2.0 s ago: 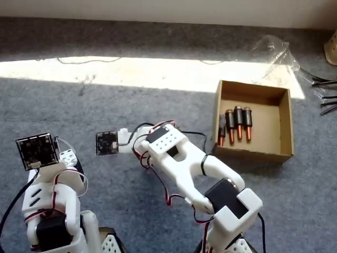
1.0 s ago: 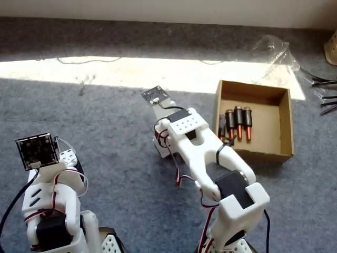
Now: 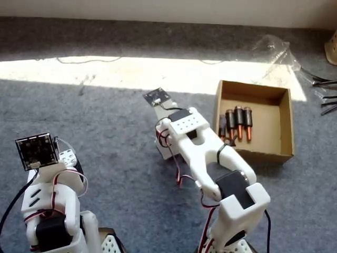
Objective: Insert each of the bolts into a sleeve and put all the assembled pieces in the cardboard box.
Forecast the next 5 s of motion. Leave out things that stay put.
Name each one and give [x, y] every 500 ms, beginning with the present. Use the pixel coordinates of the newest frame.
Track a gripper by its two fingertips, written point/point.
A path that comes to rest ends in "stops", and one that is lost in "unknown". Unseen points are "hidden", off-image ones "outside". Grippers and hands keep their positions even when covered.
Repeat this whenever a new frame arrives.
black cylindrical sleeve: hidden hidden [181, 122] [195, 129] [213, 137] [224, 141] [223, 142] [232, 140] stops
left gripper: [53, 139]/[57, 137] [53, 139]/[57, 137] [53, 139]/[57, 137] [71, 135]/[76, 134] [94, 131]/[99, 131] [109, 126]/[115, 128] [112, 118]/[120, 119] [135, 128]/[149, 128] [151, 132]/[164, 131] [166, 136]/[179, 134] [171, 138]/[182, 136]
right gripper: [168, 149]/[177, 144] [167, 132]/[176, 128] [173, 127]/[184, 122] [189, 132]/[200, 128] [206, 139]/[218, 137] [217, 142]/[230, 141] [217, 142]/[230, 142] [226, 141]/[239, 141] stops

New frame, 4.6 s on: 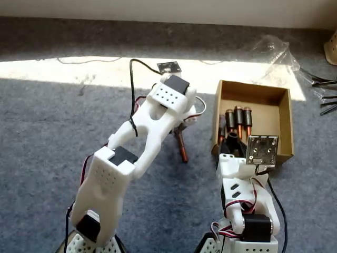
copper-colored bolt: [181, 144] [181, 144] [181, 144] [178, 144] [177, 144] [175, 145] [169, 144] [159, 131] [149, 129] [137, 122] [127, 114]
black cylindrical sleeve: [232, 140] [232, 140] [232, 140] [232, 140] [232, 140] [232, 140] [231, 140] [223, 142] [209, 145] [191, 147] [179, 139]
left gripper: [170, 137]/[182, 134] [171, 138]/[182, 136] [172, 139]/[183, 138] [173, 139]/[181, 138] [173, 139]/[180, 138] [172, 139]/[179, 139] [168, 137]/[174, 138] [158, 123]/[165, 125] [150, 117]/[157, 120] [136, 113]/[143, 115] [123, 109]/[131, 110]
right gripper: [226, 141]/[239, 141] [226, 141]/[239, 141] [226, 141]/[239, 141] [226, 141]/[239, 141] [226, 141]/[239, 141] [226, 141]/[239, 141] [225, 141]/[237, 141] [217, 142]/[229, 141] [203, 146]/[216, 145] [185, 149]/[197, 145] [172, 140]/[185, 136]

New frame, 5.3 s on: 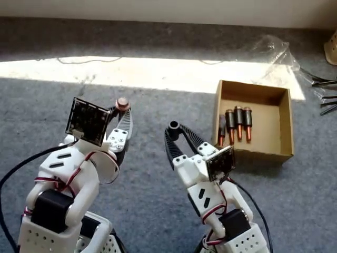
copper-colored bolt: [123, 110] [128, 97] [136, 89] [151, 95] [159, 99] [166, 96] [166, 96] [170, 101] [171, 107] [169, 114] [168, 120]
black cylindrical sleeve: [174, 131] [157, 138] [165, 133] [168, 132] [170, 131] [170, 131] [170, 131] hidden hidden hidden hidden
left gripper: [118, 106]/[127, 108] [123, 95]/[134, 96] [131, 86]/[142, 88] [145, 94]/[157, 95] [153, 98]/[165, 99] [162, 94]/[173, 95] [162, 94]/[173, 95] [166, 98]/[177, 100] [167, 104]/[177, 106] [165, 110]/[175, 113] [161, 112]/[175, 116]
right gripper: [167, 131]/[181, 126] [151, 139]/[163, 133] [158, 134]/[172, 129] [161, 133]/[174, 127] stops

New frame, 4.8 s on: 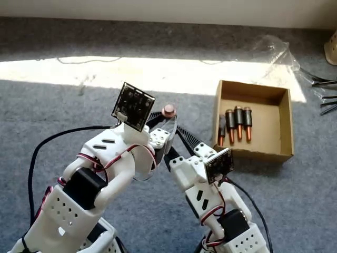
copper-colored bolt: [168, 118] [169, 122] [170, 126] [172, 130] [191, 127] [207, 126] [207, 126] [232, 126] [243, 134] [247, 133] [252, 129]
black cylindrical sleeve: hidden hidden hidden [170, 131] [190, 128] [207, 126] [207, 127] [232, 126] [243, 133] [248, 130] [253, 123]
left gripper: [164, 114]/[174, 116] [156, 109]/[176, 116] [148, 104]/[177, 115] [140, 99]/[179, 115] [89, 103]/[109, 111] [51, 110]/[55, 111] [63, 125]/[67, 126] [75, 134]/[78, 135] [80, 152]/[84, 152] [81, 162]/[84, 162] [81, 169]/[84, 169]
right gripper: [163, 132]/[176, 127] [163, 132]/[177, 127] [164, 132]/[177, 127] [164, 132]/[177, 127] [184, 128]/[198, 124] [201, 124]/[214, 122] [201, 125]/[215, 123] [225, 124]/[239, 124] [236, 133]/[249, 133] [242, 130]/[254, 130] [247, 123]/[259, 124]

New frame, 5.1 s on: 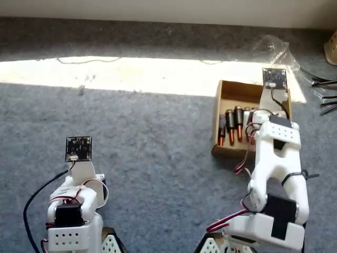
copper-colored bolt: [253, 128] hidden hidden hidden hidden hidden [256, 122] stops
right gripper: [249, 122]/[260, 122] [249, 116]/[262, 117] [250, 110]/[263, 111] [251, 104]/[265, 105] [249, 112]/[263, 112] [239, 133]/[252, 132] [231, 147]/[244, 145] [227, 151]/[240, 149] [224, 155]/[235, 154] [228, 166]/[239, 166] [232, 174]/[240, 176]

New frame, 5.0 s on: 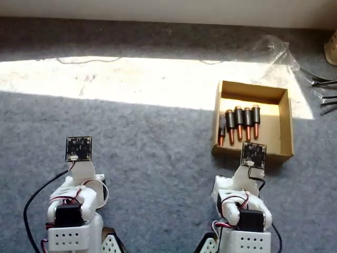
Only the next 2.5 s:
left gripper: [81, 171]/[84, 171] [86, 171]/[90, 171] [90, 171]/[93, 171] stops

